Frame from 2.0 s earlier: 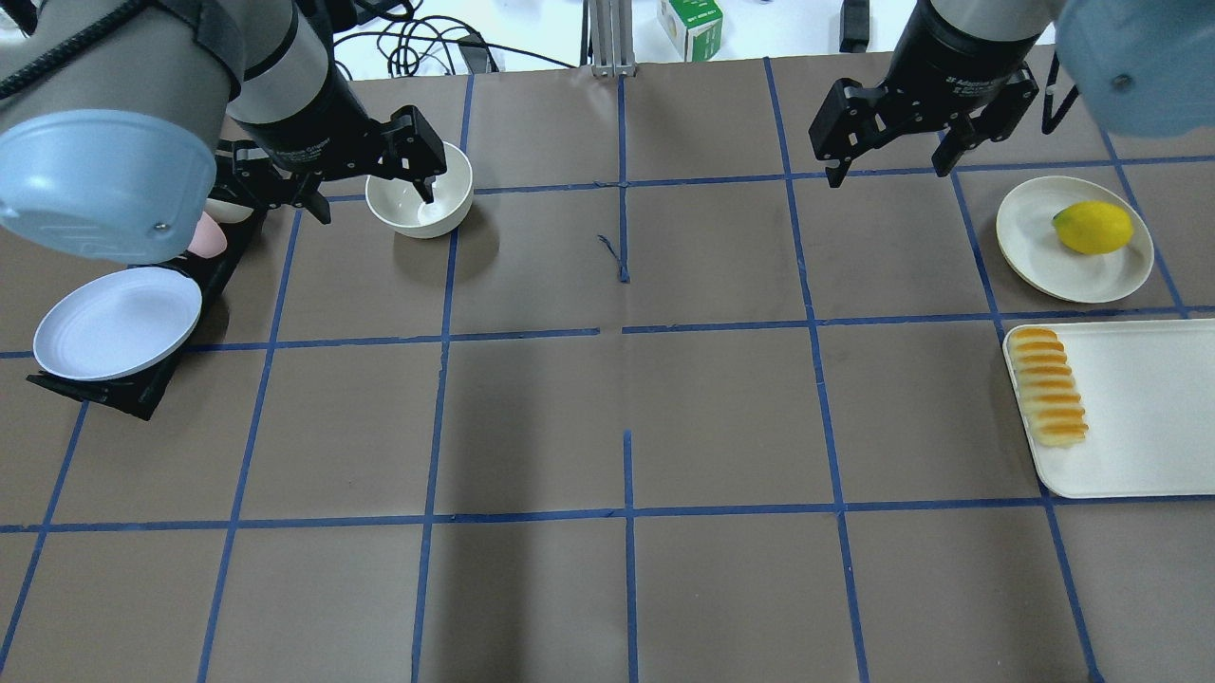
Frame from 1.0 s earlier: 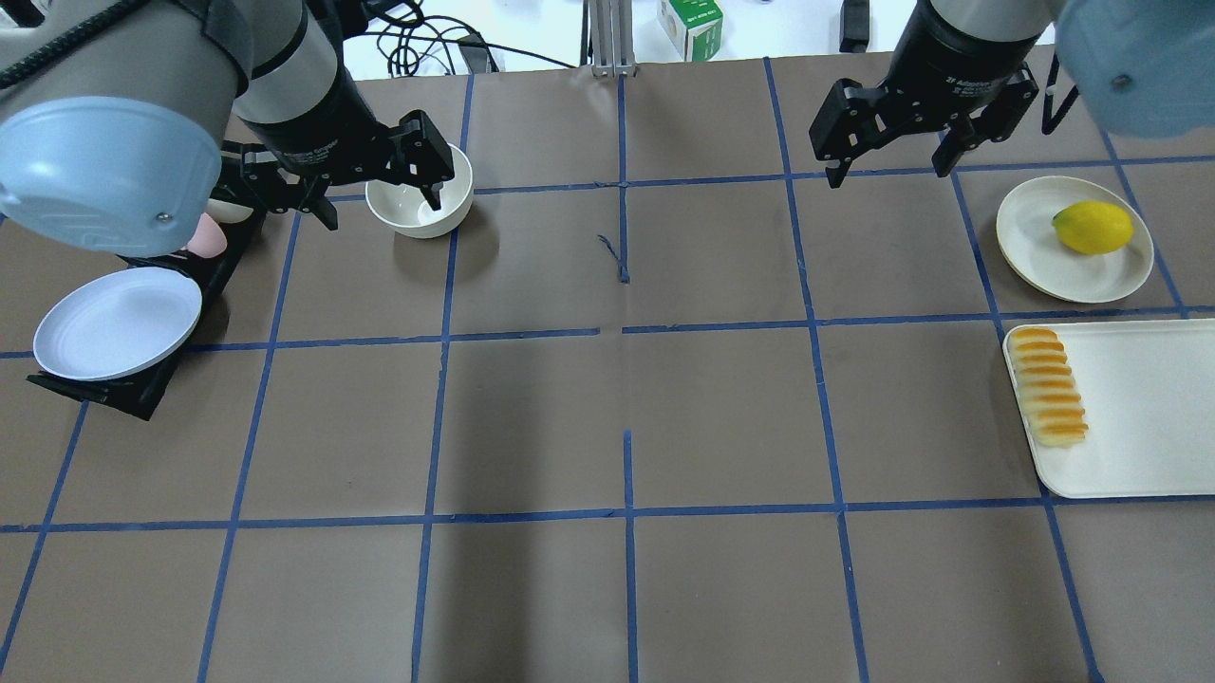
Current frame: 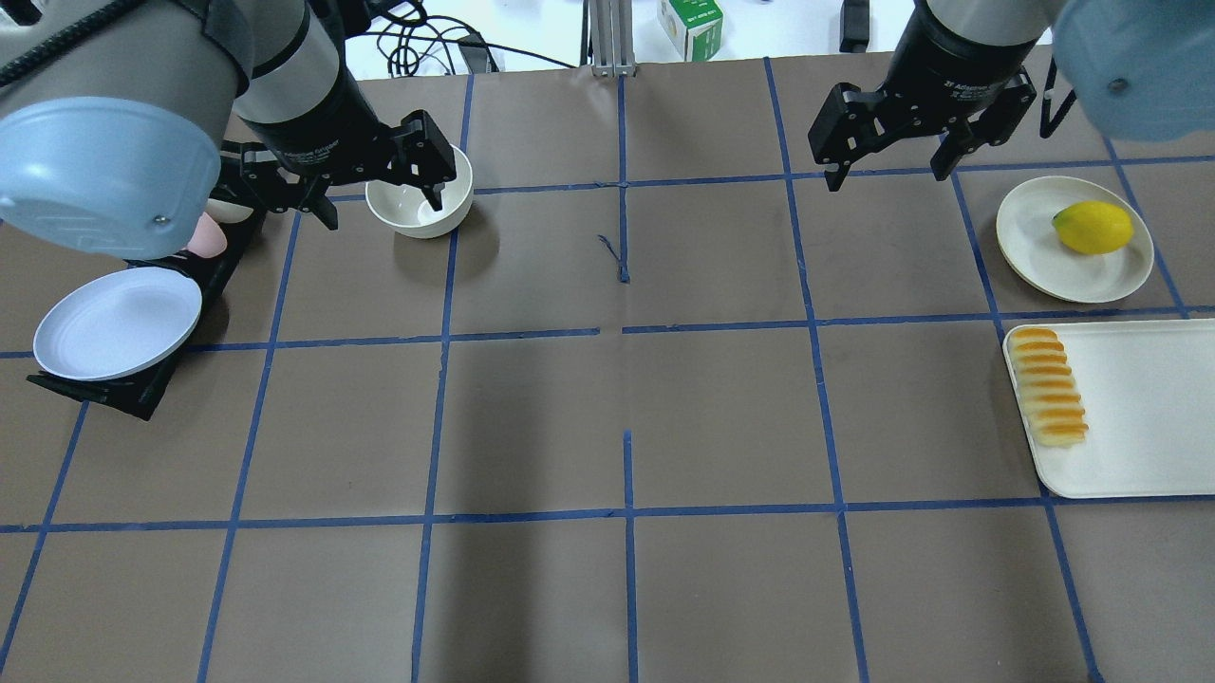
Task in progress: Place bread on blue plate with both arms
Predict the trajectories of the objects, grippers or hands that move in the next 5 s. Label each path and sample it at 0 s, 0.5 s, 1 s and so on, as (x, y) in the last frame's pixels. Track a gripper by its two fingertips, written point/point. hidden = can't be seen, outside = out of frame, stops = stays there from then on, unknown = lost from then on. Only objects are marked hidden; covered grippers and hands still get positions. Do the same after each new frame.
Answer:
robot's left gripper: (340, 220)/(435, 202) (341, 226)/(435, 208) (339, 225)/(433, 207) (337, 227)/(432, 207) (335, 230)/(430, 208) (317, 225)/(412, 201) (168, 209)/(262, 173) outside/(67, 237) outside/(36, 288) outside/(47, 320) outside/(54, 335)
robot's right gripper: (833, 182)/(931, 173) (834, 182)/(932, 173) (834, 182)/(932, 173) (834, 182)/(932, 173) (834, 182)/(932, 173) (834, 182)/(932, 173) (893, 203)/(987, 192) (1026, 299)/(1106, 291) (1030, 371)/(1101, 368) (1014, 388)/(1080, 386) (1025, 393)/(1057, 392)

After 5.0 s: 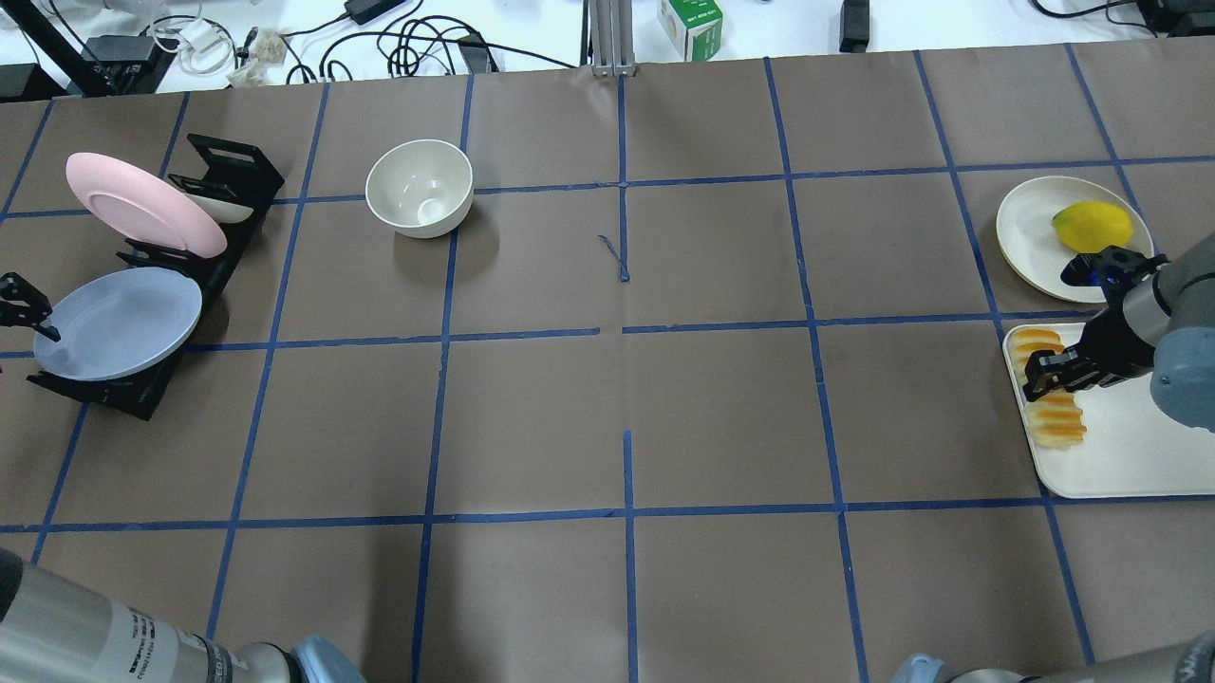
blue plate: (118, 323) (116, 323) (108, 325) (103, 326) (111, 321) (206, 297) (347, 269) (506, 259) (622, 300) (632, 326) (635, 333)
ridged golden bread: (1048, 387) (1057, 370) (1067, 330) (1053, 272) (1021, 235) (964, 228) (906, 226) (874, 234) (859, 248) (845, 260) (804, 277)
robot's left gripper: (0, 367)/(55, 336) (29, 364)/(52, 351) (40, 354)/(40, 354) (23, 350)/(23, 350) (23, 353)/(23, 353) (114, 342)/(114, 342) (265, 287)/(265, 287) (421, 270)/(421, 270) (546, 313)/(546, 313) (560, 324)/(560, 324) (542, 298)/(570, 295)
robot's right gripper: (1027, 393)/(1055, 392) (1046, 375)/(1055, 375) (1058, 340)/(1067, 340) (1043, 273)/(1052, 273) (1014, 239)/(1023, 239) (955, 232)/(965, 231) (897, 231)/(906, 231) (866, 238)/(875, 238) (848, 251)/(857, 251) (836, 267)/(845, 267) (804, 286)/(813, 285)

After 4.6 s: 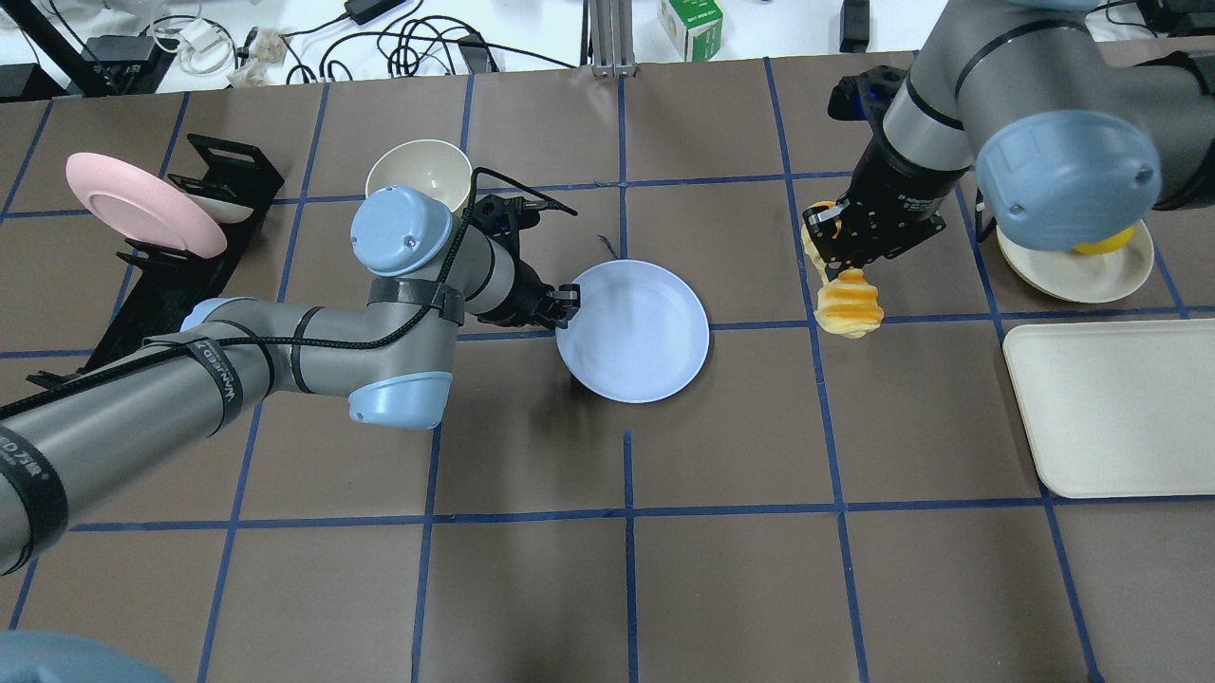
ridged golden bread: (841, 269) (791, 280) (716, 292) (661, 305) (664, 319) stops
robot's left gripper: (561, 321)/(561, 321) (525, 287)/(570, 282) (439, 298)/(516, 293) (384, 291)/(473, 285) (372, 280)/(465, 272) (359, 266)/(455, 259) (349, 229)/(447, 224) (342, 229)/(438, 223) (328, 229)/(423, 221) stops
robot's right gripper: (832, 275)/(841, 275) (785, 286)/(793, 285) (703, 300)/(711, 299) (646, 309)/(653, 308) (620, 324)/(660, 316) (626, 282)/(692, 264) (751, 210)/(829, 192) (805, 171)/(894, 158) (811, 170)/(902, 164) stops

